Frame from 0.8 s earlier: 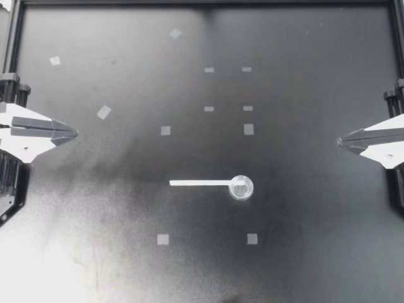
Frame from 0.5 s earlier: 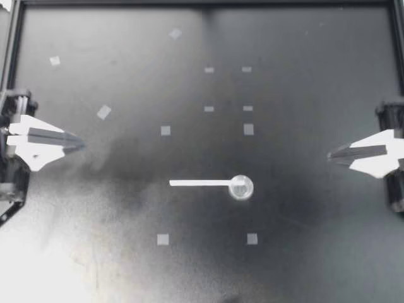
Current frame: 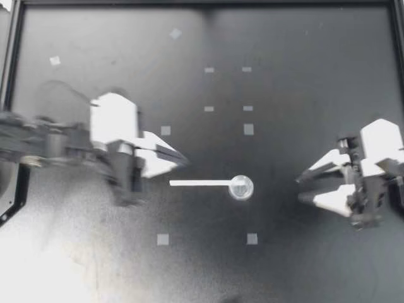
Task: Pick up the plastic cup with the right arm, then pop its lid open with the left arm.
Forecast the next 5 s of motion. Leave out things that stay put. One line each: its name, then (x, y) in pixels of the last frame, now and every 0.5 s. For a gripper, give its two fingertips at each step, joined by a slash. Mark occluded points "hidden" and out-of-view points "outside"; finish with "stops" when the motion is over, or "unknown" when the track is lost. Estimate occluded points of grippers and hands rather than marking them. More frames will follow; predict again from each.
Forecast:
clear plastic cup: (241, 188) (241, 188) (241, 188) (241, 188) (241, 188) (242, 187) (241, 190) (240, 191) (247, 179) (246, 176) (241, 177)
clear plastic lid: (241, 187) (241, 187) (241, 187) (241, 187) (241, 187) (239, 187) (236, 190) (234, 191) (241, 179) (241, 176) (238, 176)
robot's left gripper: (182, 160)/(182, 160) (222, 180)/(222, 180) (228, 181)/(228, 181) (232, 181)/(232, 181) (231, 182)/(231, 182) (230, 184)/(230, 184) (229, 184)/(229, 184) (229, 184)/(229, 184) (219, 175)/(219, 175) (197, 151)/(198, 162) (216, 167)/(211, 167)
robot's right gripper: (304, 202)/(300, 169) (265, 214)/(266, 180) (260, 207)/(263, 172) (253, 208)/(256, 173) (250, 207)/(253, 172) (247, 206)/(250, 171) (245, 207)/(248, 173) (248, 200)/(249, 181) (253, 190)/(254, 175) (260, 181)/(259, 164) (248, 187)/(247, 169)

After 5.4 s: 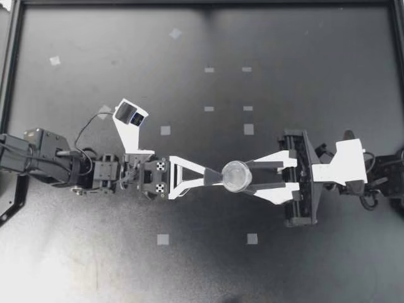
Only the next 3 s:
clear plastic cup: (237, 177) (243, 177) (252, 165) (245, 167) (235, 175) stops
robot's left gripper: (217, 176)/(214, 177) (217, 172)/(212, 175) (207, 151)/(207, 184) (203, 151)/(203, 186) stops
robot's right gripper: (244, 186)/(243, 168) (255, 186)/(254, 169) (258, 173)/(258, 156) (247, 176)/(247, 159) (242, 186)/(240, 169) stops

